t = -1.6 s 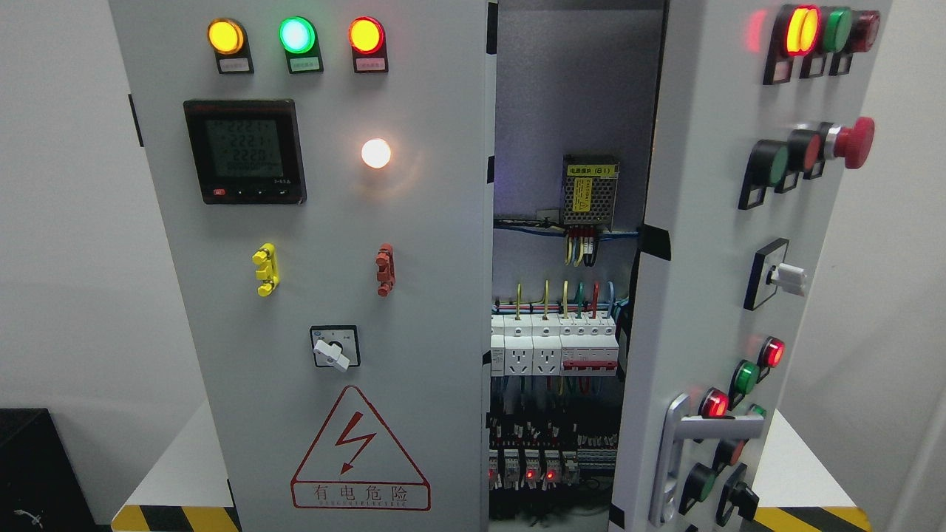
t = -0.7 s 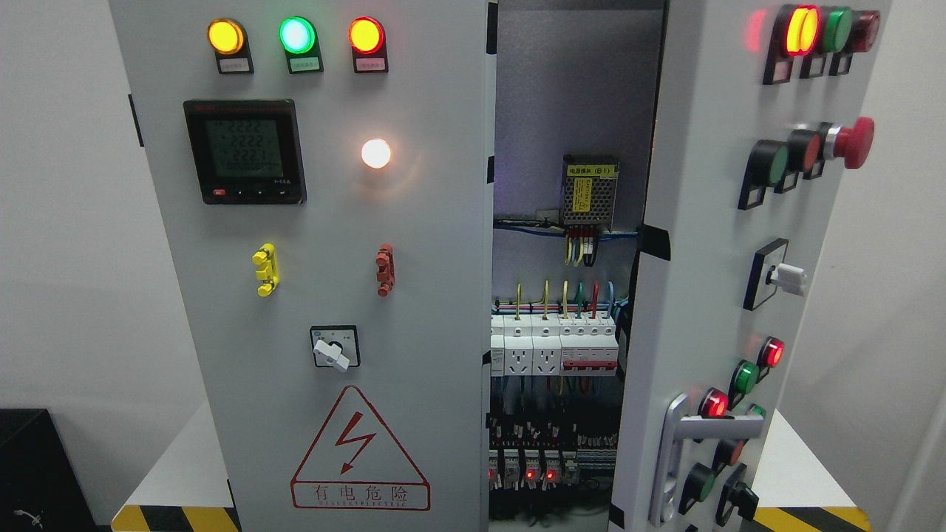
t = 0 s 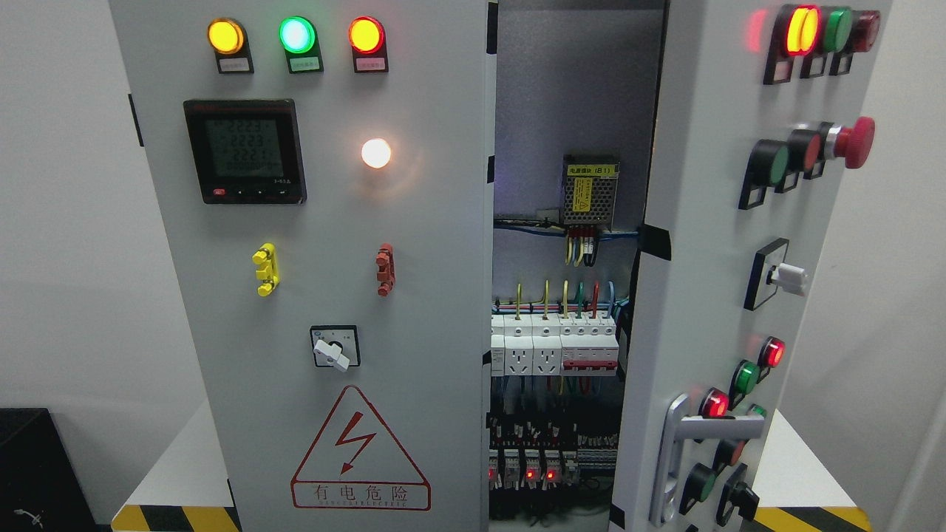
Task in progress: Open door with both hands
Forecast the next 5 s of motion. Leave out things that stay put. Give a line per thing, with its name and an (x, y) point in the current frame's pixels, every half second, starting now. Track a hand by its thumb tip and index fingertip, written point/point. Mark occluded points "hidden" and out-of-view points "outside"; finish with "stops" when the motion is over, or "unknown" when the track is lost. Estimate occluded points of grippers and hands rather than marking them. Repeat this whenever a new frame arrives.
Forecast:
left robot hand: outside outside outside outside outside outside (355, 502)/(448, 471) (368, 423)/(480, 397) (391, 357)/(518, 326) (446, 293)/(576, 268) (515, 256)/(638, 238)

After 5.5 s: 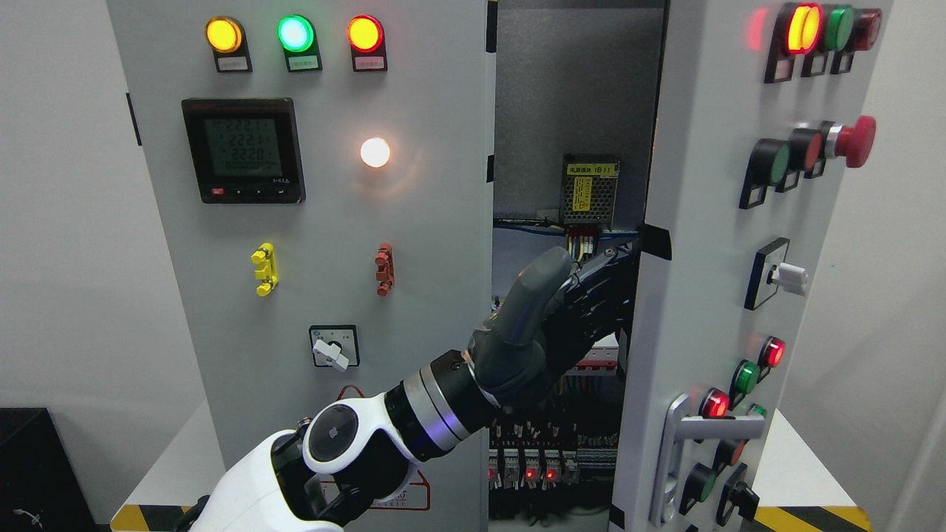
grey cabinet door with handle and push buttons: (738, 254) (739, 254) (768, 257) (816, 267) (847, 278) (863, 290) (867, 295) stops
left robot hand: (563, 250)/(658, 241) (591, 257)/(662, 251) (630, 266)/(693, 264) (685, 285)/(781, 276) (743, 299)/(867, 288) (801, 309)/(942, 303) (861, 308)/(945, 306) (938, 304)/(945, 306) (945, 306)/(945, 310) (945, 309)/(945, 315) (945, 311)/(945, 318)

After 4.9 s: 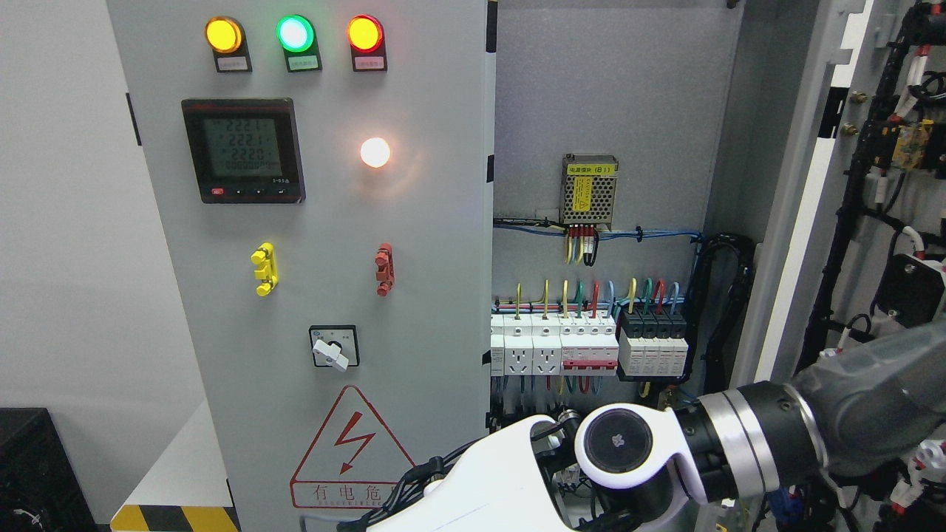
left robot hand: (945, 310)/(945, 318) (945, 311)/(945, 318) (945, 308)/(945, 315) (854, 305)/(945, 312) (677, 353)/(797, 356) (575, 414)/(690, 418) outside outside outside outside outside

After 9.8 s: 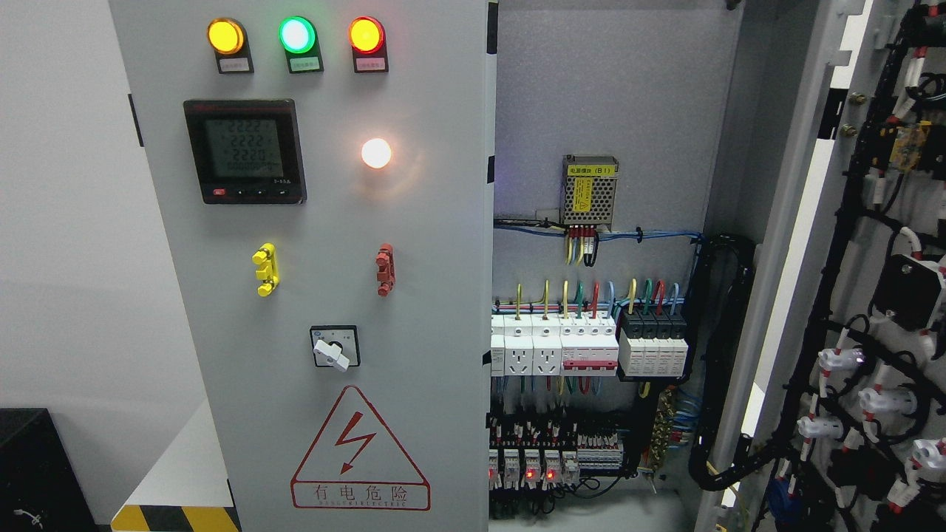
right robot hand: outside outside (643, 531)/(576, 514) (634, 525)/(569, 441) (610, 453)/(552, 375) (587, 383)/(540, 320) (573, 349)/(533, 301) (559, 316)/(526, 282) (558, 303)/(527, 277) (561, 296)/(530, 275) (569, 292)/(532, 274)

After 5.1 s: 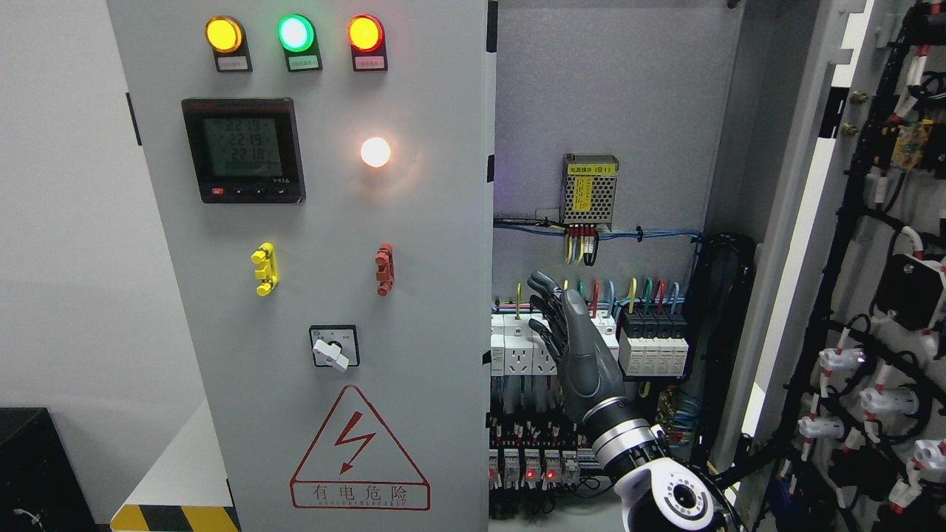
right robot hand: (571, 291)/(532, 273) (557, 290)/(516, 275) (550, 282)/(509, 270) (546, 278)/(500, 270) (541, 273)/(495, 266) (542, 270)/(493, 265) (543, 269)/(489, 265) (547, 264)/(486, 260) stops

